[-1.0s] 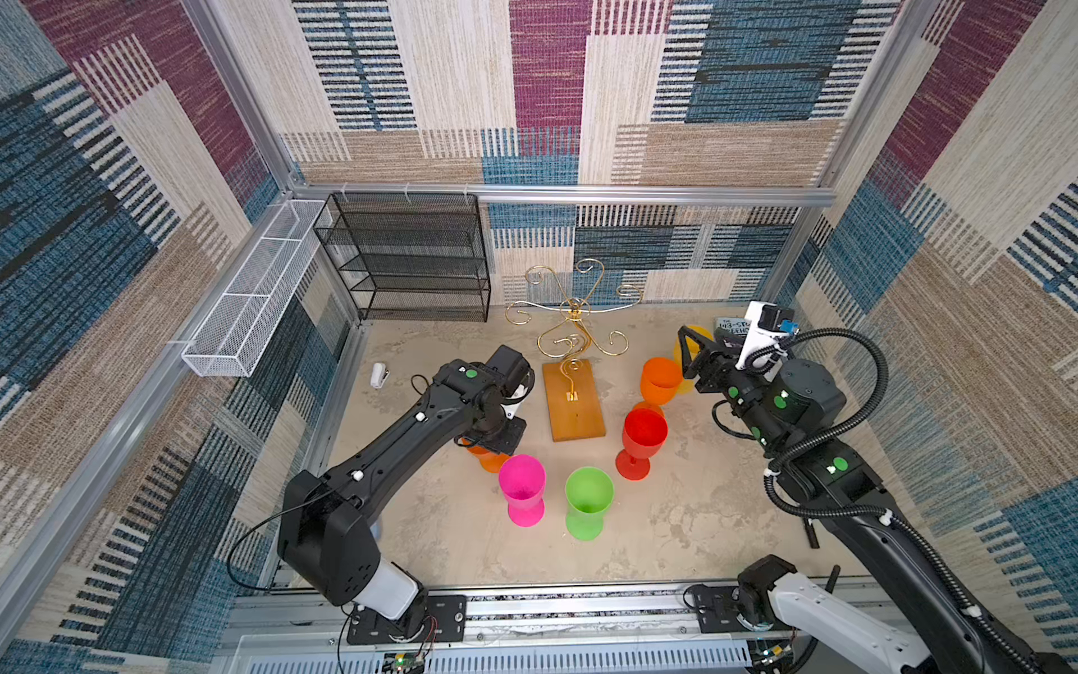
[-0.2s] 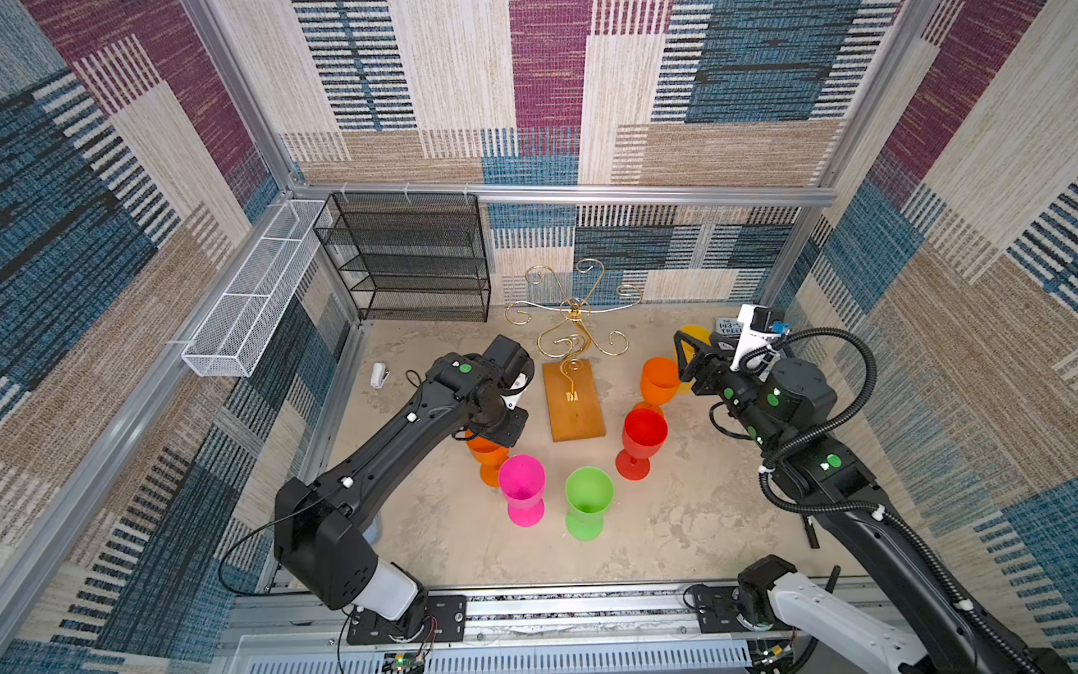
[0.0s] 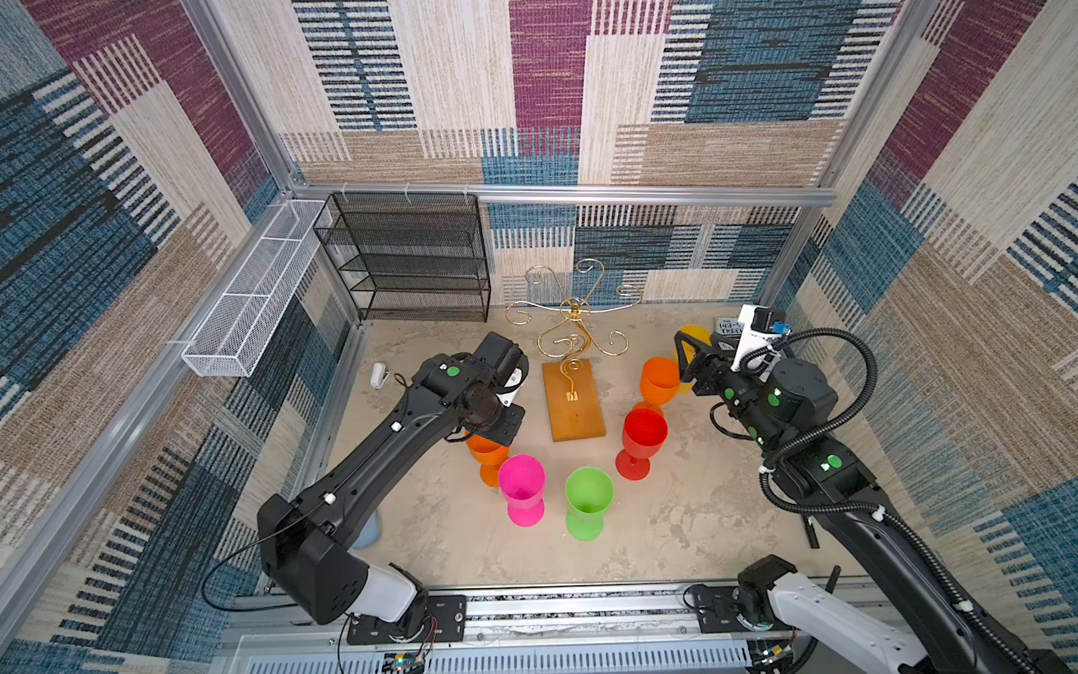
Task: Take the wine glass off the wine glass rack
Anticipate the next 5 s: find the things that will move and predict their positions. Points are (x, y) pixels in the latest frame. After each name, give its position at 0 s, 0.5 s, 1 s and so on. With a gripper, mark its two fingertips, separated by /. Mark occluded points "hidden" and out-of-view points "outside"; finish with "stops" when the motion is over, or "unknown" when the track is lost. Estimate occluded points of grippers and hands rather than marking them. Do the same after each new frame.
robot's left gripper: (497, 426)/(516, 434) (430, 398)/(465, 406) (408, 395)/(444, 395) (392, 425)/(422, 419) (398, 409)/(426, 404) (408, 407)/(437, 403) stops
robot's right gripper: (678, 334)/(711, 335) (704, 331)/(744, 335) (725, 362)/(763, 372) (722, 388)/(758, 399) (719, 393)/(757, 404) (709, 390)/(746, 398) (710, 384)/(747, 390) (704, 387)/(749, 394) stops

